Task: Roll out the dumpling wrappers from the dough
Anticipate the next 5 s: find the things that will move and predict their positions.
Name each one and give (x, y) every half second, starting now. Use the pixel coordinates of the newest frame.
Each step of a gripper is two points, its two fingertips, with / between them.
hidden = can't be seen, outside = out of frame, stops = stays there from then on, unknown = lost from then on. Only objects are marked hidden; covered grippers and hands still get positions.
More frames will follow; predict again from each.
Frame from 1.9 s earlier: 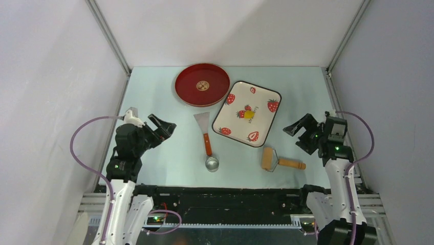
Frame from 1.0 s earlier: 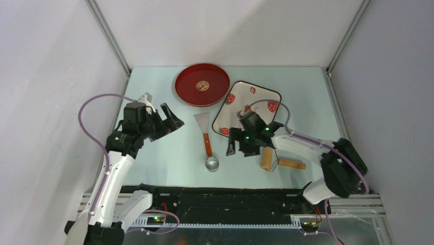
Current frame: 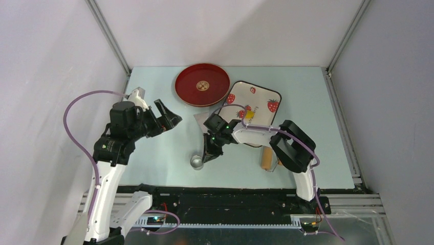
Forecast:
metal ring cutter: (197, 162) (178, 146) (173, 144) hidden (173, 144) (173, 144) (173, 144) (173, 144) hidden hidden (173, 144)
strawberry-print tray: (247, 114) (247, 114) (247, 114) (247, 114) (247, 114) (247, 114) (247, 114) (249, 114) (246, 119) (245, 130) (240, 138)
yellow dough: (249, 115) (249, 115) hidden (249, 115) (249, 115) (249, 115) (249, 115) (250, 114) (247, 120) (245, 131) (237, 138)
wooden dough roller: (279, 161) (279, 161) (279, 161) (279, 161) (279, 161) (279, 161) (279, 161) (279, 161) (279, 161) (288, 162) (288, 164)
robot's left gripper: (164, 124)/(180, 118) (165, 127)/(181, 120) (166, 129)/(182, 123) (177, 143)/(193, 136) (212, 148)/(226, 143) (232, 143)/(237, 138) (233, 139)/(235, 136) (231, 136)/(231, 136) (226, 141)/(226, 141) (219, 146)/(219, 146) (204, 147)/(204, 147)
robot's right gripper: (203, 161)/(204, 161) (184, 147)/(185, 147) (189, 140)/(198, 142) (239, 126)/(250, 130) (276, 140)/(286, 146) (277, 148)/(287, 155) (277, 148)/(286, 155) (266, 155)/(278, 161) (261, 152)/(275, 160) (268, 150)/(282, 159) (268, 149)/(282, 158)

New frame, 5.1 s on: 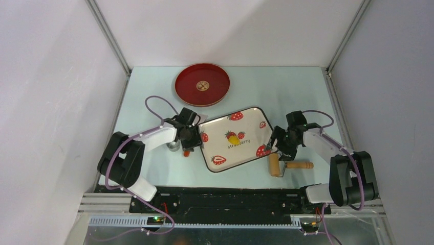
wooden dough roller: (287, 165) (273, 168) (273, 168) (273, 168) (273, 168) (272, 169) (272, 170) (250, 162) (221, 151) (208, 158) (207, 164)
robot's left gripper: (194, 150)/(202, 147) (193, 138)/(207, 135) (218, 142)/(233, 147) (260, 145)/(271, 159) (270, 153)/(277, 166) (274, 164)/(278, 174) (274, 168)/(275, 170) (270, 156)/(272, 159) (227, 140)/(230, 142) (209, 153)/(211, 156) (211, 159)/(213, 162)
robot's right gripper: (265, 150)/(278, 159) (251, 157)/(265, 164) (265, 146)/(278, 156) (292, 141)/(299, 155) (302, 139)/(307, 153) (306, 138)/(310, 154) (308, 139)/(312, 154) (307, 139)/(311, 154) (280, 137)/(289, 150) (256, 135)/(266, 142) (229, 145)/(239, 149)

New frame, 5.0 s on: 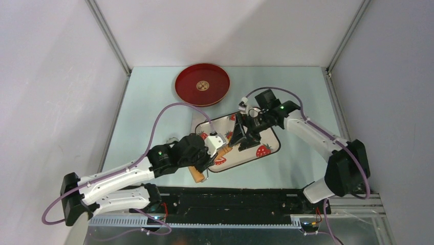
strawberry-print tray: (238, 139) (238, 139) (238, 139) (238, 139) (238, 139) (238, 139) (238, 139) (238, 139) (243, 140) (246, 142) (251, 147)
yellow dough: hidden hidden hidden hidden hidden (234, 140) (234, 140) (234, 140) (238, 141) (242, 143) (247, 149)
wooden dough roller: (207, 164) (209, 164) (209, 164) (209, 163) (211, 162) (229, 147) (268, 127) (266, 133) (266, 135) (262, 143) (259, 136)
robot's left gripper: (211, 159)/(213, 162) (213, 159)/(215, 163) (213, 158)/(215, 161) (213, 157)/(215, 160) (206, 145)/(220, 161) (193, 132)/(211, 135) (198, 156)/(208, 153) (204, 159)/(210, 156) (209, 155)/(209, 155) (210, 155)/(210, 155) (215, 159)/(215, 159)
robot's right gripper: (229, 145)/(238, 149) (218, 153)/(225, 156) (216, 155)/(222, 158) (216, 157)/(219, 159) (216, 157)/(220, 158) (238, 142)/(242, 144) (276, 129)/(279, 132) (275, 134)/(278, 137) (274, 135)/(277, 138) (268, 143)/(272, 144) (263, 137)/(268, 139)

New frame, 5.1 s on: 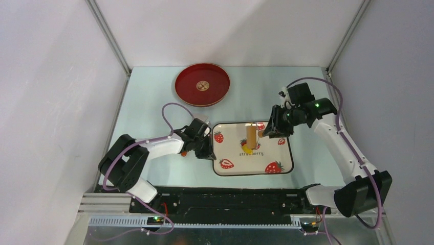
wooden dough roller: (258, 135) (261, 135) (259, 138) (256, 141) (254, 143) (254, 144) (257, 144) (261, 145) (259, 145) stops
robot's right gripper: (264, 135)/(269, 136) (264, 133)/(270, 134) (261, 136)/(267, 136) (258, 138)/(264, 139) (256, 140)/(262, 141) (255, 141)/(261, 141) (259, 143)/(265, 143) (261, 143)/(267, 143) (259, 131)/(265, 131) (254, 140)/(260, 139) (256, 143)/(262, 142)

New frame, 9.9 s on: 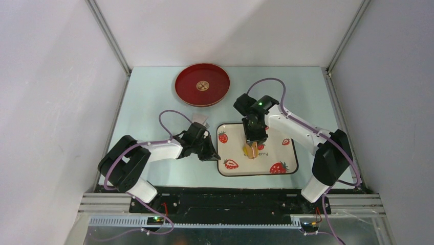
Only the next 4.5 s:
wooden dough roller: (253, 147) (252, 148) (251, 148) (251, 144) (250, 139) (251, 145) (247, 148) (235, 151) (250, 140) (258, 144)
robot's right gripper: (250, 146)/(256, 145) (249, 148)/(255, 147) (248, 149)/(254, 148) (253, 142)/(258, 143) (254, 139)/(259, 140) (252, 144)/(258, 145) (251, 145)/(257, 146) (238, 149)/(243, 149) (253, 138)/(258, 139) (261, 142)/(266, 143)

